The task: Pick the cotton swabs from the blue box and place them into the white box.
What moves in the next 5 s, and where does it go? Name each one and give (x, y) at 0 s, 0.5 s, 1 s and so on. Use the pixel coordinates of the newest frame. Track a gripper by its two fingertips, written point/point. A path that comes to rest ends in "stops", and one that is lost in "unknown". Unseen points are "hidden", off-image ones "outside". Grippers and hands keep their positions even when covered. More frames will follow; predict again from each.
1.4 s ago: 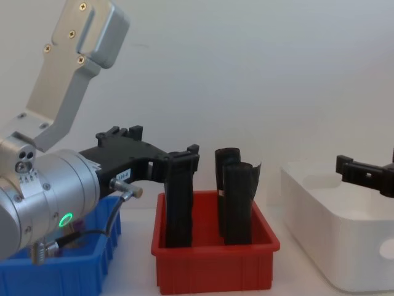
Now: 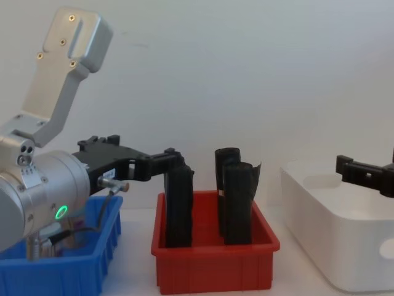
cotton swab jar with teal lid: (46, 249) (46, 249) (46, 249) (46, 249) (46, 249) (46, 249) (50, 242) (60, 224) (89, 183) (125, 149) (173, 129)
left gripper: (172, 157)/(115, 142) (135, 173)/(79, 162) (102, 194)/(46, 186) (84, 216)/(28, 208) (76, 225)/(21, 219) (70, 229)/(25, 226) (68, 224)/(37, 221) (78, 204)/(47, 200) (106, 162)/(78, 158) (144, 127)/(116, 122) (193, 102)/(161, 93)

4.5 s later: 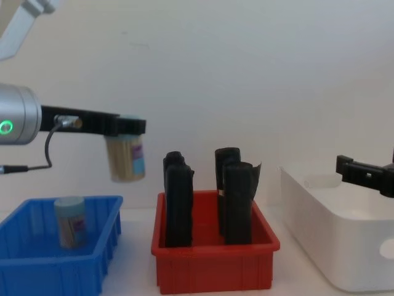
cotton swab jar with teal lid: (125, 149) (173, 129) (184, 124) (195, 119) (202, 116) (203, 116) (203, 116) (203, 116) (202, 116) (201, 115) (214, 112)
left gripper: (144, 127)/(116, 122) (193, 102)/(161, 93) (204, 96)/(172, 89) (216, 91)/(183, 84) (223, 87)/(190, 81) (224, 87)/(191, 81) (224, 87)/(191, 81) (224, 87)/(191, 81) (224, 87)/(190, 81) (223, 87)/(190, 81) (226, 87)/(185, 79)
right gripper: (340, 164)/(393, 155) (340, 164)/(393, 155) (312, 163)/(365, 149) (284, 162)/(336, 144) (257, 157)/(308, 137) (230, 149)/(280, 126) (208, 148)/(256, 128) (190, 145)/(237, 127) (180, 143)/(222, 127) (174, 142)/(210, 128) (186, 138)/(220, 126)

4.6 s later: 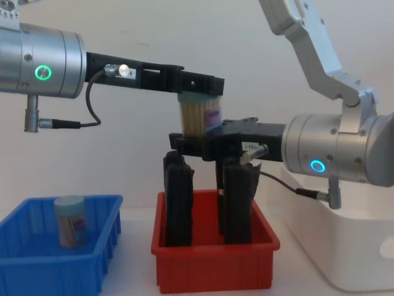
cotton swab jar with teal lid: (201, 115) (217, 111) (233, 106) (303, 105) (363, 119) (391, 148) (392, 195) (392, 249) stops
left gripper: (223, 87)/(190, 81) (226, 87)/(184, 79) (230, 87)/(178, 77) (230, 87)/(178, 77) (230, 87)/(178, 77) (230, 87)/(178, 77) (230, 87)/(178, 77) (230, 87)/(178, 77) (230, 87)/(178, 77) (229, 89)/(177, 79) (225, 100)/(174, 89)
right gripper: (173, 142)/(207, 128) (189, 137)/(223, 125) (204, 132)/(238, 121) (272, 129)/(307, 121) (332, 139)/(367, 134) (363, 166)/(393, 162) (362, 180)/(393, 175) (356, 176)/(393, 170) (356, 158)/(393, 152) (356, 146)/(393, 139) (355, 147)/(393, 140)

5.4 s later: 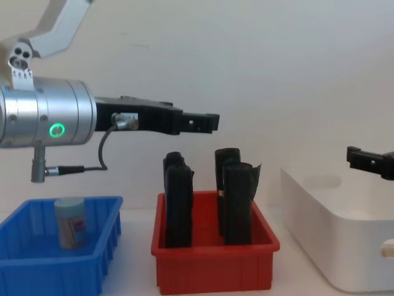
left gripper: (217, 122)/(168, 109) (206, 140)/(154, 122) (196, 152)/(140, 131) (195, 153)/(138, 133) stops
right gripper: (350, 155)/(393, 146) (342, 163)/(393, 154) (340, 164)/(393, 155) (340, 164)/(393, 155) (321, 167)/(372, 156) (297, 171)/(345, 158) (273, 174)/(319, 159) (249, 177)/(295, 160) (234, 183)/(275, 167) (225, 189)/(259, 174) (218, 190)/(249, 176)

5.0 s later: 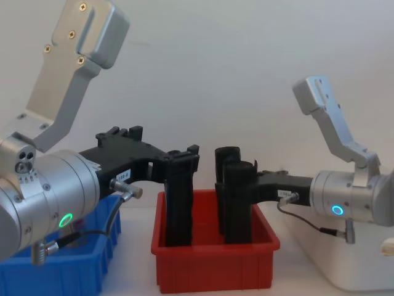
black garbage bag roll: (238, 215) (239, 212) (241, 183) (278, 152) (315, 122) (340, 120) (347, 160) (354, 199) (359, 223) stops
right gripper: (218, 190)/(249, 176) (220, 187)/(243, 176) (230, 160)/(254, 148) (265, 127)/(293, 117) (301, 93)/(332, 87) (326, 80)/(360, 75) (336, 96)/(373, 93) (345, 112)/(386, 110) (351, 121)/(393, 119) (352, 119)/(393, 117) (352, 116)/(393, 114)

